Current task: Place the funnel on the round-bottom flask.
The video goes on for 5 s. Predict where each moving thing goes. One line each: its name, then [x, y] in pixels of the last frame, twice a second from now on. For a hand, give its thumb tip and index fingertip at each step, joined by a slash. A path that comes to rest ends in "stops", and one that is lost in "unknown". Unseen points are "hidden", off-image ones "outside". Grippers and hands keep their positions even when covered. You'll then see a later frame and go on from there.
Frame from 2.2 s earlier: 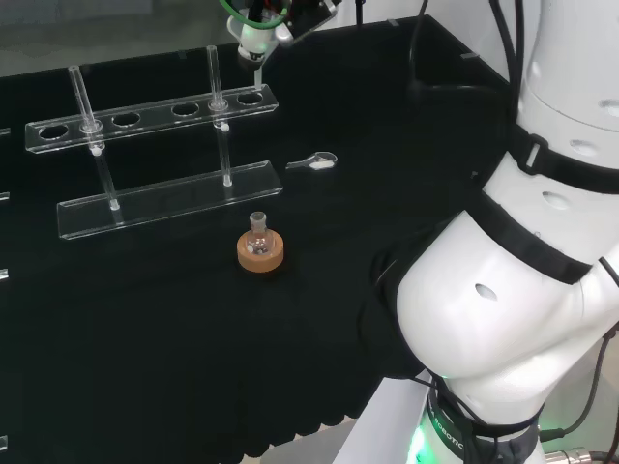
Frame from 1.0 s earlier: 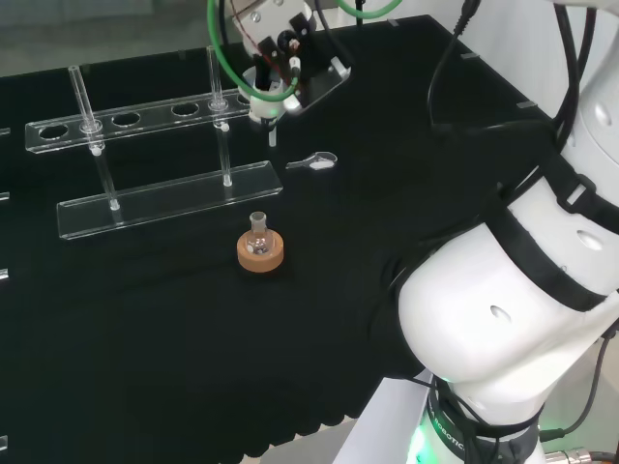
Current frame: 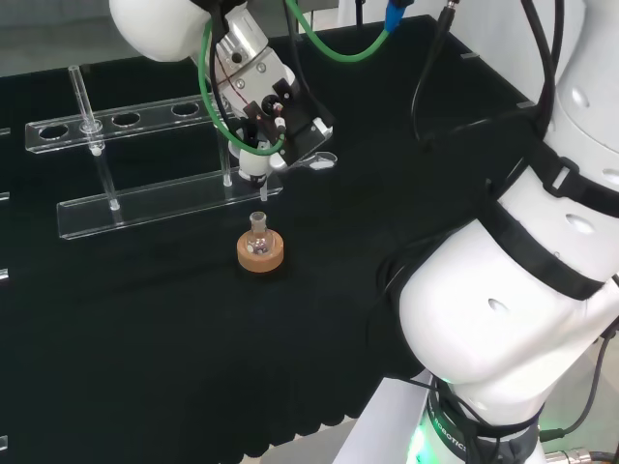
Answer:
translucent plastic funnel: [255, 160] [253, 168] [251, 173] [251, 177] [250, 178] [249, 180] [251, 182] [252, 185] [253, 188] [253, 193] [252, 197]
five-fingered robot hand: [253, 182]/[246, 144] [250, 190]/[243, 152] [248, 194]/[240, 157] [246, 197]/[239, 161] [244, 198]/[239, 163] [243, 199]/[239, 164] [245, 202]/[241, 167] [247, 204]/[243, 168] [248, 208]/[245, 173] [246, 214]/[244, 178] [244, 219]/[243, 182]

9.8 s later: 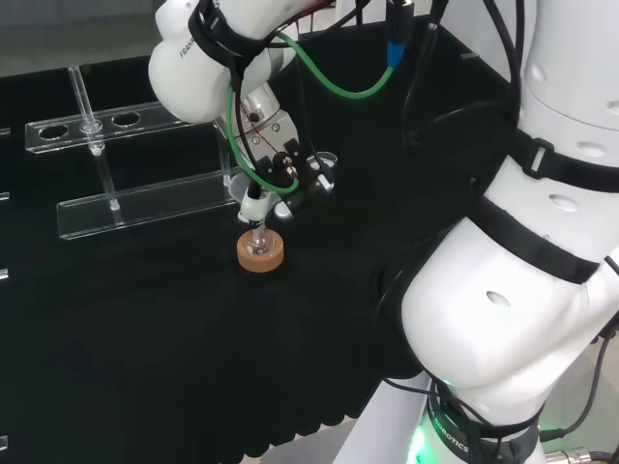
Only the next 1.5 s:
five-fingered robot hand: [248, 225]/[249, 185] [244, 229]/[249, 181] [233, 225]/[246, 170] [228, 206]/[244, 145]

